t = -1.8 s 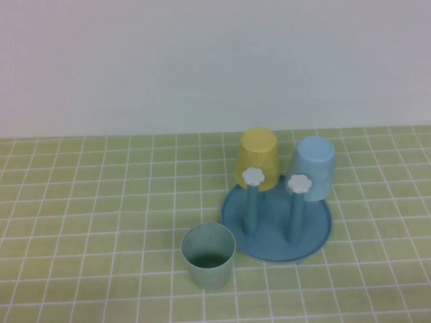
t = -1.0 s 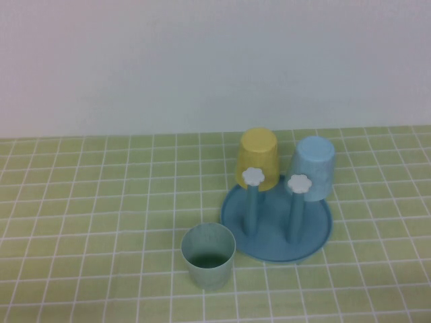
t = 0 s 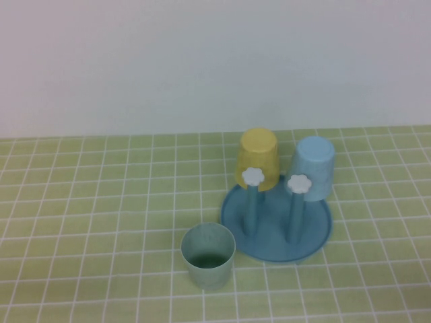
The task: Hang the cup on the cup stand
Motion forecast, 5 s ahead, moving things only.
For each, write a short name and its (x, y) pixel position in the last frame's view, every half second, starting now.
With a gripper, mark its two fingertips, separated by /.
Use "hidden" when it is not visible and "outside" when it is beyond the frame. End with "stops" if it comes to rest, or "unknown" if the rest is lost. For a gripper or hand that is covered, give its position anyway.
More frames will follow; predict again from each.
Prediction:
pale green cup: (209, 256) (209, 256) (209, 256) (209, 256) (209, 256) (209, 256) (209, 256) (207, 252) (258, 246) (330, 245) (414, 273)
left gripper: outside outside outside (61, 242)/(61, 256) (123, 205)/(120, 219) (180, 182)/(171, 197) (215, 219)/(193, 238) (219, 227)/(191, 241) (255, 218)/(239, 235) (310, 214)/(308, 235) (394, 240)/(389, 259)

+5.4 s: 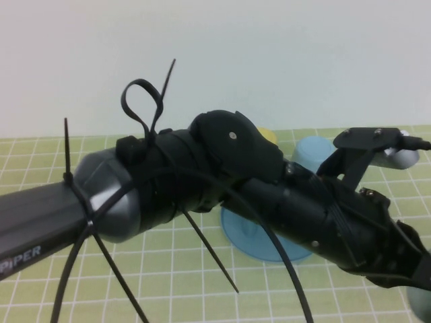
pale green cup: (428, 301) (430, 303) (430, 306) (430, 306) hidden hidden hidden hidden hidden hidden (427, 275)

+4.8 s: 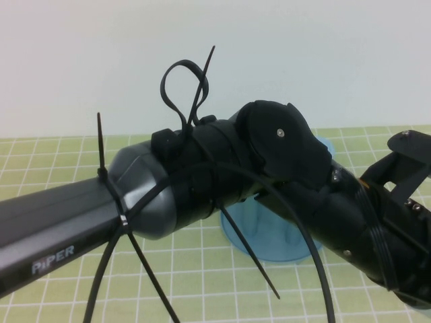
pale green cup: (428, 296) (425, 242) (423, 209) hidden hidden hidden hidden hidden hidden hidden hidden

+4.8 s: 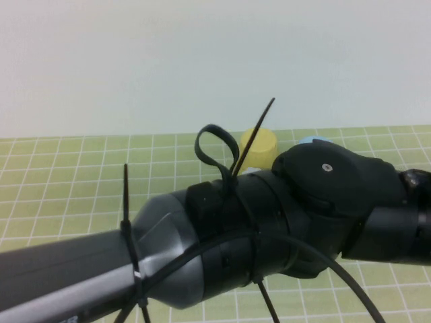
pale green cup: hidden hidden hidden hidden (356, 100) (289, 135) (260, 157) (251, 170) (246, 185) (251, 196) (256, 197)
left gripper: outside outside (353, 119)/(340, 159) (214, 94)/(197, 147) (75, 70)/(54, 136) (67, 66)/(53, 135) (76, 57)/(63, 126) (76, 51)/(64, 121) (77, 48)/(65, 118) (77, 34)/(67, 105) (109, 74)/(113, 146)
right gripper: outside outside outside outside (335, 97)/(372, 74) (267, 138)/(296, 106) (237, 164)/(262, 129) (230, 177)/(254, 142) (223, 187)/(248, 152) (224, 171)/(250, 134) (264, 83)/(277, 56)

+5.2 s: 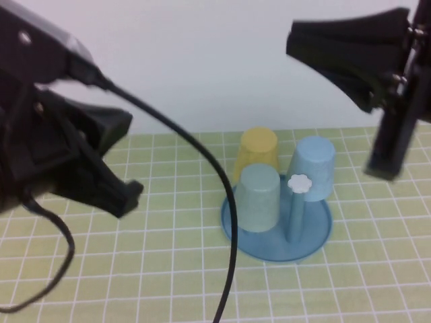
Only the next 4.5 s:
left gripper: (131, 118)/(142, 188) (148, 165)/(156, 238) outside outside outside outside outside outside outside outside
right gripper: (288, 48)/(292, 28) (310, 217)/(310, 202) (339, 217)/(340, 203) (368, 217)/(370, 205) (368, 205)/(373, 190) outside outside outside outside outside

